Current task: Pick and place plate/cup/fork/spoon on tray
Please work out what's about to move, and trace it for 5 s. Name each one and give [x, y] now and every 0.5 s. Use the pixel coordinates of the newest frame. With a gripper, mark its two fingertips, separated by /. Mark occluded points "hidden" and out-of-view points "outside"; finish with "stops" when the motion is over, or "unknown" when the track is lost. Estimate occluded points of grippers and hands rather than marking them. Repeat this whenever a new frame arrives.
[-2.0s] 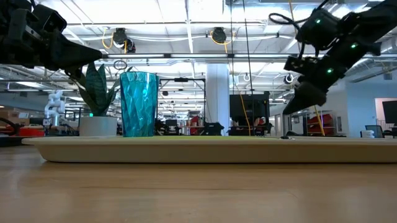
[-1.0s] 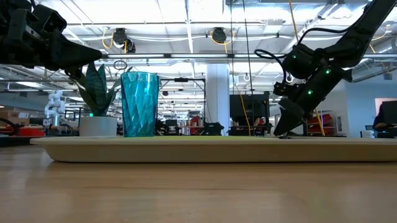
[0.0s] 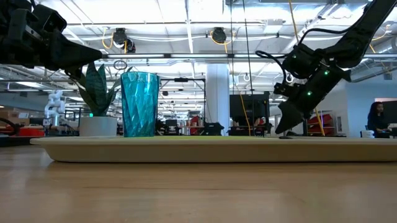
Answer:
cream rectangular tray: [225, 149] [225, 149] [221, 149] [214, 150] [213, 150] [210, 151] stops
teal faceted cup: [140, 107] [140, 107] [138, 107] [134, 107] [134, 107] stops
lime green plate: [208, 139] [208, 139] [206, 139] [203, 139] [202, 139] stops
robot's right gripper: [276, 132]/[277, 131] [285, 140]/[287, 139] [284, 140]/[286, 140] [290, 144]/[291, 144] [292, 146]/[293, 146] [297, 149]/[298, 149] [298, 150]/[299, 150] [299, 150]/[300, 150] [301, 151]/[302, 151] [301, 152]/[302, 152] [305, 136]/[306, 136]

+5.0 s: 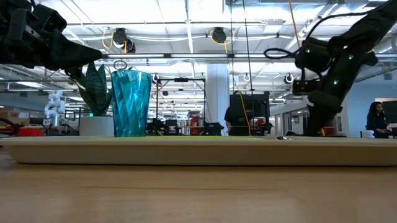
robot's right gripper: [305, 136]/[306, 136] [295, 86]/[293, 90] [310, 17]/[304, 23] outside [313, 27]/[310, 30] [315, 51]/[315, 51] [324, 48]/[324, 48] [316, 62]/[316, 62] [312, 66]/[312, 66] stops

